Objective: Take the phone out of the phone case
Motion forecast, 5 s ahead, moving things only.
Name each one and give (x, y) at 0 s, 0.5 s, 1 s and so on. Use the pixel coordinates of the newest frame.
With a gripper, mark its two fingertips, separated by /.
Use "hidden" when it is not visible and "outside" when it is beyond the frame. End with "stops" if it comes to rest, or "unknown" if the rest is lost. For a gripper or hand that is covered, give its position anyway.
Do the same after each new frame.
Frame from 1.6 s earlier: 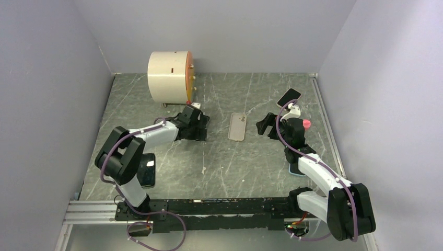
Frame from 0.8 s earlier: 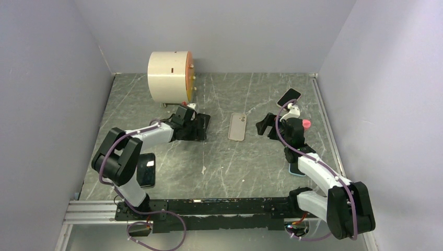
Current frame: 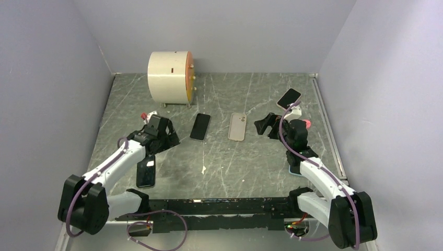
black phone in dark case: (146, 170) (146, 170) (146, 170) (146, 170) (146, 170) (146, 170) (149, 170) (153, 169) (157, 168) (159, 166) (167, 157)
robot's left gripper: (158, 150)/(176, 142) (139, 165)/(154, 152) (136, 169)/(150, 154) (135, 172)/(149, 157) (144, 170)/(158, 155) (138, 161)/(154, 149) (133, 165)/(147, 150) (143, 171)/(156, 156) (147, 173)/(163, 161) (151, 172)/(164, 162) (155, 164)/(167, 154)
robot's right gripper: (256, 122)/(272, 124) (252, 123)/(268, 125) (251, 123)/(268, 124) (250, 124)/(267, 124) (250, 124)/(267, 124) (251, 124)/(268, 124) (250, 123)/(268, 123) (250, 123)/(267, 123) (250, 124)/(267, 123) (249, 124)/(266, 124) (232, 132)/(246, 128)

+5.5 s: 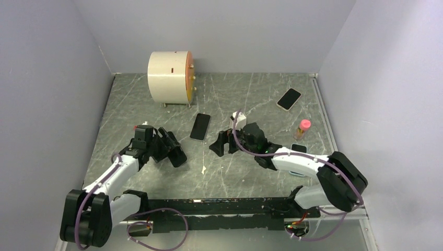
black phone in dark case: (174, 149) (181, 147) (190, 146) (200, 141) (207, 137) (206, 136) (203, 138) (202, 140) stops
robot's left gripper: (168, 154)/(179, 145) (176, 151)/(186, 142) (184, 149)/(193, 141) (184, 142)/(195, 136) (190, 134)/(199, 133) (201, 132)/(204, 135) (205, 134)/(205, 135) (202, 138)/(203, 139) (205, 138)/(205, 139) stops
robot's right gripper: (210, 147)/(223, 140) (193, 150)/(206, 142) (190, 150)/(195, 146) (200, 145)/(200, 145) (211, 138)/(212, 137) (211, 139)/(211, 138) (209, 141)/(209, 140) (213, 148)/(216, 134) (218, 159)/(220, 143) (216, 161)/(215, 150) (215, 160)/(215, 155)

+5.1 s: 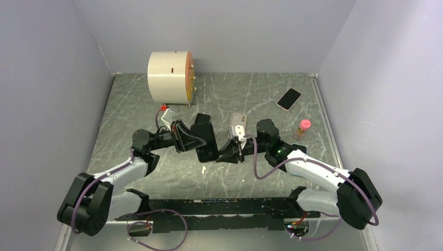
robot's right gripper: (216, 160)/(215, 156) (216, 162)/(215, 157) (214, 155)/(213, 153) (216, 164)/(214, 153) (213, 162)/(213, 157) (214, 161)/(214, 160) (213, 160)/(213, 158) (212, 150)/(212, 149) (218, 155)/(219, 146) (218, 137)/(221, 126) (213, 130)/(214, 123)

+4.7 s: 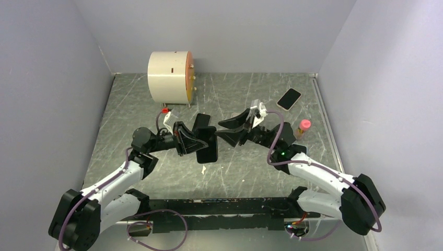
robot's left gripper: (208, 142)/(208, 143) (209, 143)/(209, 145) (209, 143)/(209, 145) (212, 142)/(212, 144) (212, 144)/(212, 147) (215, 154)/(215, 156) (213, 149)/(213, 151) (211, 140)/(212, 141) (212, 143)/(212, 144) stops
robot's right gripper: (215, 131)/(218, 123) (212, 129)/(213, 125) (210, 128)/(210, 127) (210, 132)/(210, 131) (210, 136)/(210, 135) (204, 131)/(204, 131) (218, 130)/(219, 124) (225, 153)/(226, 144) (223, 156)/(224, 148) (224, 158)/(223, 149) (223, 160)/(222, 153)

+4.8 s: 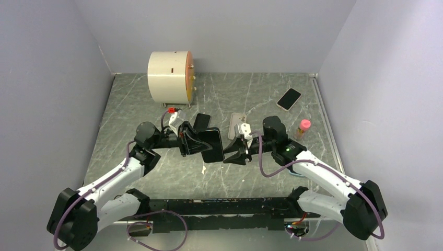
black phone in dark case: (212, 145) (212, 146) (213, 147) (213, 148) (213, 148) (214, 148) (214, 146) (215, 140) (214, 138) stops
robot's left gripper: (212, 144)/(212, 146) (213, 145)/(213, 146) (215, 147)/(214, 149) (215, 148)/(215, 150) (215, 149)/(215, 150) (216, 148)/(216, 150) (217, 146)/(216, 147) (218, 140)/(217, 141) (217, 136)/(217, 138) (218, 135)/(218, 136) (220, 134)/(221, 135)
robot's right gripper: (223, 161)/(222, 153) (223, 161)/(222, 157) (224, 163)/(223, 159) (225, 164)/(223, 160) (224, 164)/(223, 160) (224, 164)/(222, 160) (222, 156)/(221, 154) (221, 152)/(221, 149) (218, 150)/(218, 145) stops

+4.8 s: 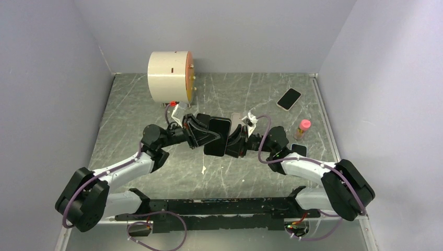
black phone in dark case: (217, 137) (209, 136) (200, 134) (198, 127) (204, 128) (209, 129) (210, 130) stops
robot's left gripper: (221, 134)/(221, 136) (216, 134)/(216, 136) (200, 130)/(201, 130) (198, 121)/(199, 121) (205, 123)/(206, 123) (213, 125)/(213, 125) (213, 126)/(213, 127) (213, 127)/(213, 128) (214, 128)/(214, 129) (215, 127)/(215, 128) (218, 127)/(217, 128)
robot's right gripper: (216, 149)/(216, 145) (218, 149)/(220, 141) (216, 145)/(221, 134) (214, 143)/(220, 137) (225, 135)/(230, 128) (222, 140)/(225, 134) (225, 138)/(228, 132) (225, 140)/(228, 132) (224, 141)/(226, 134) (223, 139)/(225, 133) (221, 141)/(223, 135)

